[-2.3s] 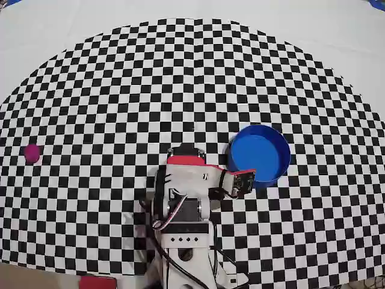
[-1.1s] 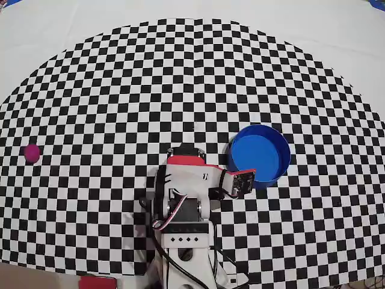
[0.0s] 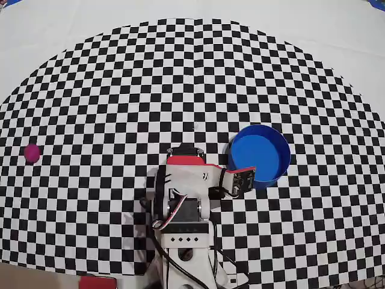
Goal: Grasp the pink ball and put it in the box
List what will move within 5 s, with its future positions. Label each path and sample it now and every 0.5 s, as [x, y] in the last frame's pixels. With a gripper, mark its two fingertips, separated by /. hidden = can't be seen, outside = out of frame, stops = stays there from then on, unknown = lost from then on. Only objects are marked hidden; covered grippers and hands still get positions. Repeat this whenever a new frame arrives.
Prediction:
gripper: [189, 130]/[189, 130] [189, 130]/[189, 130] [189, 113]/[189, 113] [188, 81]/[188, 81] [191, 75]/[191, 75] [189, 70]/[189, 70] [188, 69]/[185, 69] [187, 68]/[149, 70] [177, 69]/[140, 73] [149, 72]/[112, 81] [117, 81]/[83, 97]

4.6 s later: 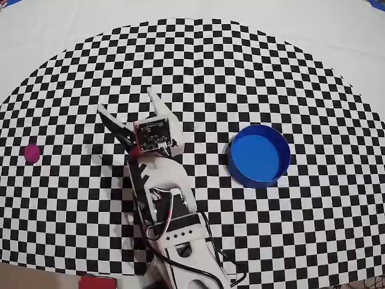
gripper: [143, 73]/[107, 84] [109, 85]/[76, 102] [83, 99]/[53, 121] [64, 114]/[38, 140] [58, 121]/[33, 148] [53, 127]/[30, 155] [54, 131]/[32, 157] [50, 129]/[30, 154] [47, 127]/[27, 151] [44, 125]/[25, 148] [41, 122]/[23, 145]

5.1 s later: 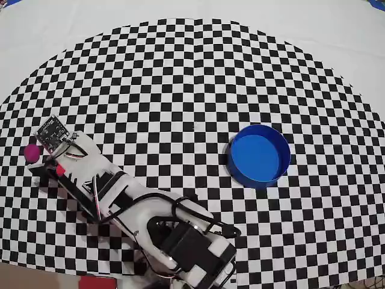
gripper: [40, 122]/[22, 145] [35, 121]/[19, 144] [32, 120]/[17, 143] [34, 123]/[19, 145] [31, 121]/[16, 144] [31, 122]/[17, 144] [31, 123]/[17, 144] [30, 123]/[17, 144] [30, 125]/[17, 146] [30, 130]/[17, 151] [27, 126]/[15, 147]

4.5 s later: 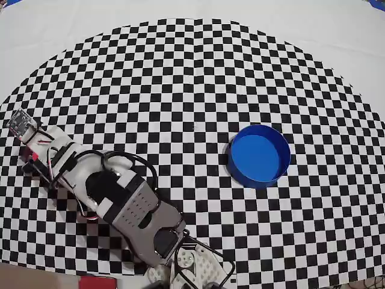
gripper: [30, 130]/[17, 151] [27, 126]/[15, 147] [27, 131]/[15, 152] [25, 129]/[13, 150] [24, 128]/[12, 149] [25, 130]/[13, 151] [25, 130]/[15, 149] [25, 130]/[19, 140] [24, 131]/[20, 139] [23, 126]/[18, 134] [21, 119]/[16, 128]

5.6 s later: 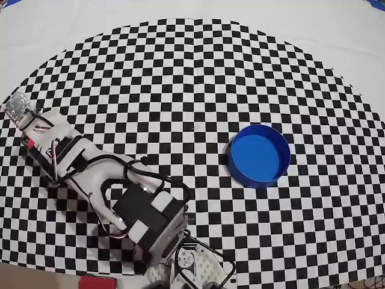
gripper: [24, 107]/[18, 117] [30, 96]/[23, 105] [44, 83]/[36, 92] [64, 73]/[54, 81] [89, 64]/[78, 71] [111, 54]/[99, 60] [140, 50]/[127, 55] [170, 51]/[157, 53] [203, 48]/[189, 49] [232, 55]/[218, 54] [254, 64]/[240, 61]

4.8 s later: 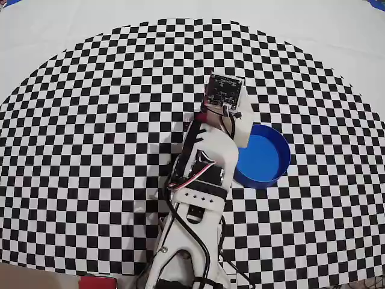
pink ball: hidden [254, 95] [266, 102] [277, 115] [278, 124] hidden hidden hidden hidden hidden hidden
gripper: [247, 62]/[233, 60] [265, 71]/[252, 67] [287, 83]/[274, 78] [300, 96]/[288, 90] [301, 105]/[289, 98] [298, 111]/[286, 105] [297, 113]/[285, 107] [297, 116]/[285, 110] [295, 119]/[283, 113] [293, 123]/[282, 117] [293, 127]/[281, 121]

